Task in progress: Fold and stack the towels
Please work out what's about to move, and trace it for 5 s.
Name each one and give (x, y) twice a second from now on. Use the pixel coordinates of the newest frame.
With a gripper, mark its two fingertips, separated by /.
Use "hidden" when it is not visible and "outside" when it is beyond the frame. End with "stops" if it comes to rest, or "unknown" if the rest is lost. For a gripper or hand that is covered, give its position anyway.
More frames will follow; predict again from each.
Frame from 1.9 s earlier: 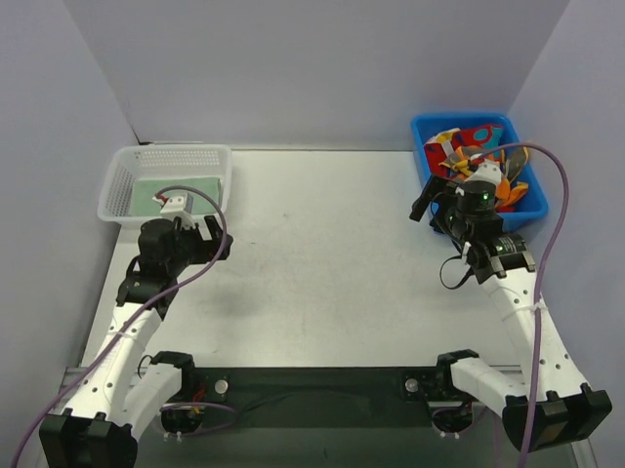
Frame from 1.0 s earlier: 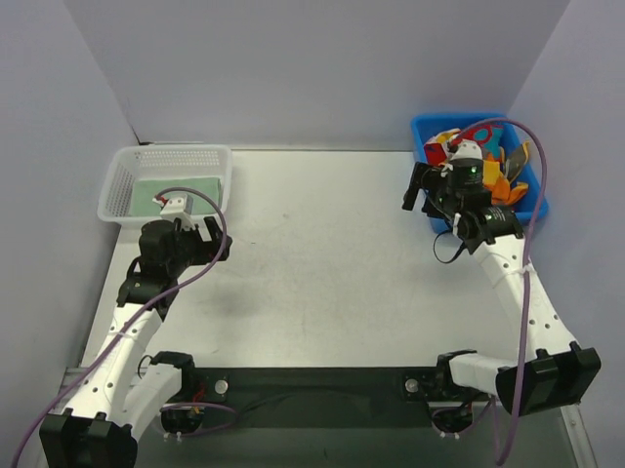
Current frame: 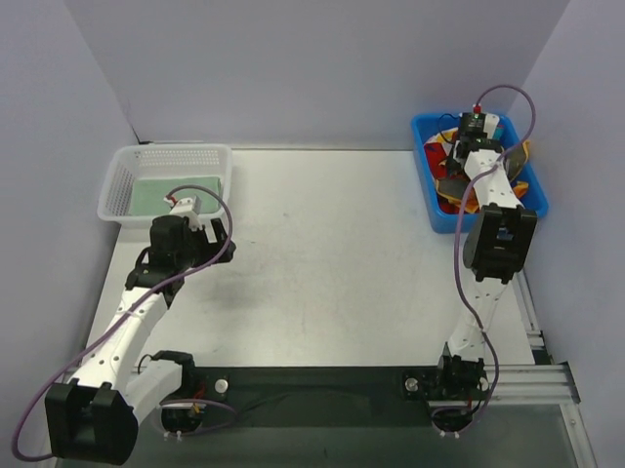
orange and grey towel: (478, 180) (477, 178) (421, 209) (342, 271) (336, 281) (332, 287) (319, 297) (310, 304) (309, 304) (309, 304) (303, 304)
robot's left gripper: (204, 250)/(234, 245) (203, 248)/(234, 244) (201, 244)/(232, 240) (211, 244)/(241, 242) (263, 259)/(291, 262) (291, 283)/(299, 285) (262, 322)/(267, 322) (261, 294)/(277, 293) (279, 280)/(289, 279) (279, 291)/(288, 289) (266, 300)/(284, 297)
robot's right gripper: (458, 167)/(471, 171) (460, 144)/(460, 144) (391, 117)/(392, 116) (305, 312)/(319, 302) (363, 256)/(387, 255) (361, 276)/(383, 274) (365, 269)/(386, 269) (337, 248)/(355, 242) (321, 250)/(338, 243) (355, 230)/(374, 228) (331, 230)/(349, 224)

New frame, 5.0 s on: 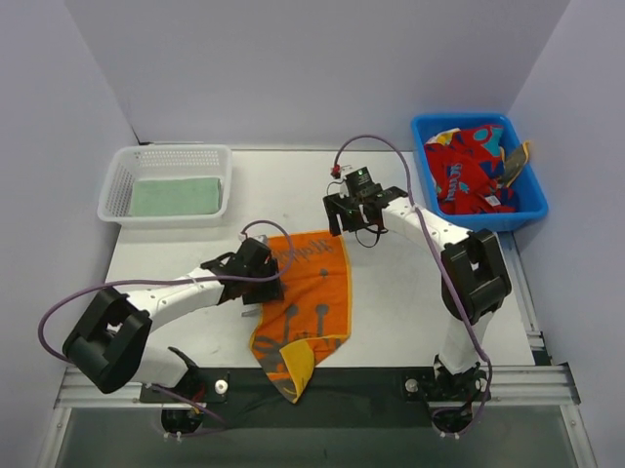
orange and grey towel: (303, 304) (302, 303) (302, 303) (301, 302) (300, 302) (299, 301) (298, 301) (298, 291) (300, 233) (307, 174) (247, 252)
robot's left gripper: (264, 298)/(283, 295) (248, 247)/(268, 246) (251, 240)/(269, 240) (254, 237)/(267, 237) (257, 237)/(264, 236) (258, 236)/(263, 236) (258, 236)/(260, 236) (256, 235)/(258, 235) (248, 154)/(250, 154) (246, 137)/(249, 138) (205, 158)/(207, 159)
robot's right gripper: (332, 229)/(350, 224) (340, 230)/(357, 225) (337, 231)/(353, 227) (331, 233)/(345, 228) (328, 231)/(339, 227) (326, 230)/(337, 226) (325, 228)/(326, 228) (328, 224)/(328, 224) (348, 147)/(348, 147) (375, 133)/(375, 133) (419, 160)/(419, 160)

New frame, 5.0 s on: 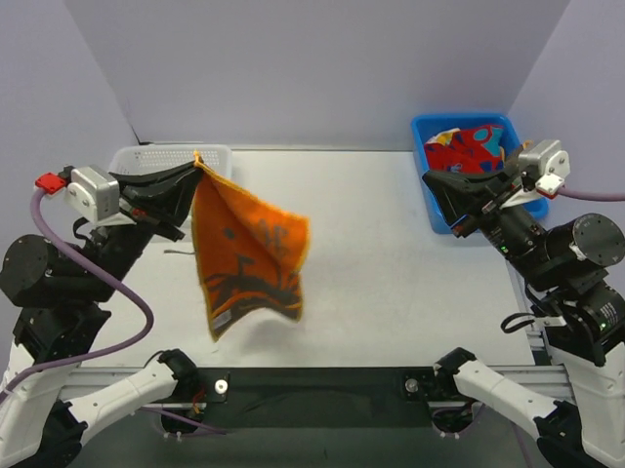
orange and grey towel: (247, 252) (234, 273) (275, 285) (276, 287) (276, 287) (275, 288) (275, 288) (276, 287) stops
robot's left gripper: (206, 159)/(208, 161) (281, 191)/(283, 192) (312, 241)/(313, 241) (300, 223)/(301, 222) (299, 235)/(300, 235) stops
robot's right gripper: (419, 161)/(419, 161) (356, 208)/(364, 204) (347, 257)/(361, 254) (303, 274)/(317, 266) (295, 272)/(301, 264) (292, 265)/(297, 258) (287, 264)/(290, 259) (287, 268)/(289, 264) (300, 261)/(300, 261) (308, 251)/(308, 251) (306, 262)/(308, 260)

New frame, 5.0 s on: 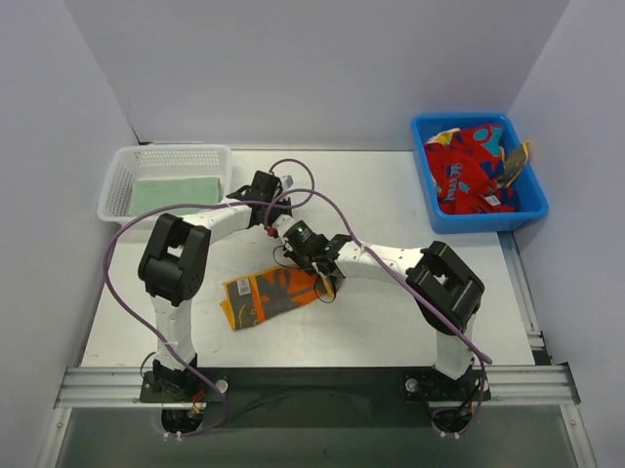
orange and grey towel: (280, 285) (279, 285) (281, 271) (294, 222) (298, 228) (298, 251) (312, 258) (315, 244) (317, 249) (319, 265) (319, 266)
robot's left gripper: (295, 235)/(297, 235) (295, 235)/(297, 235) (283, 216)/(284, 216) (252, 160)/(253, 160) (224, 140)/(226, 141) (221, 187)/(223, 189) (255, 160)/(257, 160) (269, 175)/(270, 175) (270, 189)/(271, 189) (278, 237)/(279, 237) (279, 274)/(280, 273)
robot's right gripper: (307, 261)/(308, 259) (308, 271)/(309, 269) (314, 235)/(314, 235) (351, 176)/(351, 175) (361, 142)/(361, 142) (382, 178)/(383, 178) (356, 144)/(357, 144) (350, 170)/(350, 170) (355, 184)/(356, 183) (363, 219)/(363, 219) (359, 268)/(359, 268)

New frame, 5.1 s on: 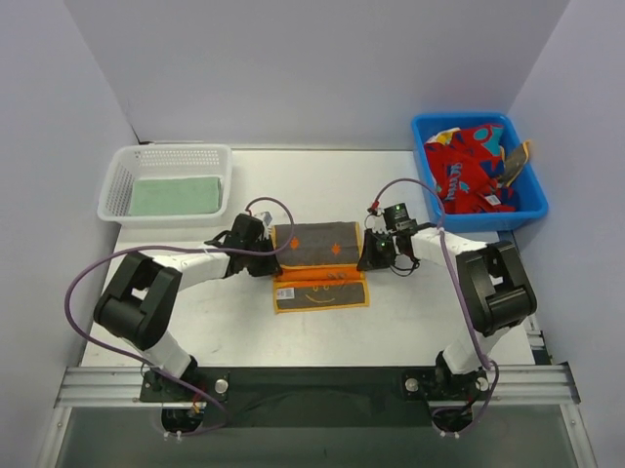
orange and grey towel: (319, 266) (317, 259) (316, 263) (317, 264) (318, 265) (318, 265) (318, 265) (316, 269) (312, 276) (314, 277) (317, 279)
robot's left gripper: (279, 272)/(280, 272) (279, 250)/(280, 250) (276, 248)/(277, 248) (277, 277)/(278, 277) (257, 284)/(279, 280) (255, 281)/(280, 277) (284, 242)/(301, 240) (284, 278)/(290, 278) (271, 292)/(281, 292) (271, 311)/(284, 311) (271, 306)/(286, 307)
robot's right gripper: (359, 269)/(360, 269) (359, 262)/(360, 262) (363, 242)/(364, 242) (360, 273)/(360, 273) (357, 276)/(363, 276) (360, 290)/(368, 288) (355, 265)/(361, 264) (354, 289)/(357, 288) (356, 289)/(359, 288) (357, 300)/(360, 299) (358, 294)/(362, 293)

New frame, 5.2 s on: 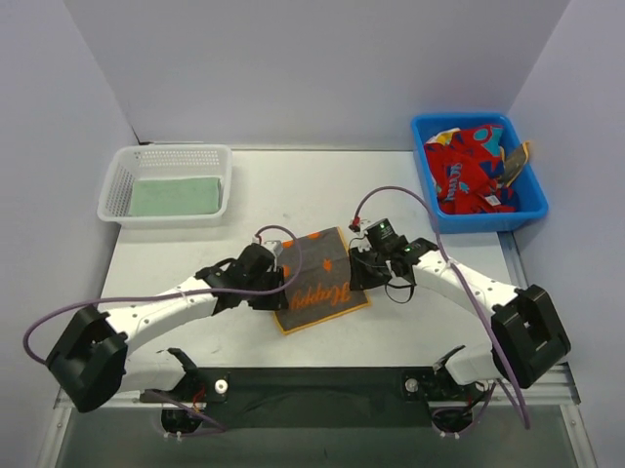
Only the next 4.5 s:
orange and grey towel: (318, 280) (313, 274) (311, 274) (311, 274) (311, 274) (311, 273) (312, 273) (313, 273) (313, 275) (306, 284)
robot's left gripper: (277, 305)/(288, 305) (269, 295)/(283, 296) (267, 236)/(285, 231) (279, 236)/(288, 230) (278, 237)/(286, 230) (277, 223)/(287, 217) (270, 238)/(277, 234) (264, 236)/(280, 228) (275, 269)/(283, 267) (260, 277)/(284, 271)
robot's right gripper: (350, 287)/(354, 286) (355, 307)/(358, 307) (317, 221)/(332, 224) (306, 220)/(319, 226) (330, 214)/(342, 222) (324, 209)/(335, 215) (321, 241)/(331, 247) (326, 240)/(337, 246) (336, 255)/(347, 262) (349, 265)/(365, 270)

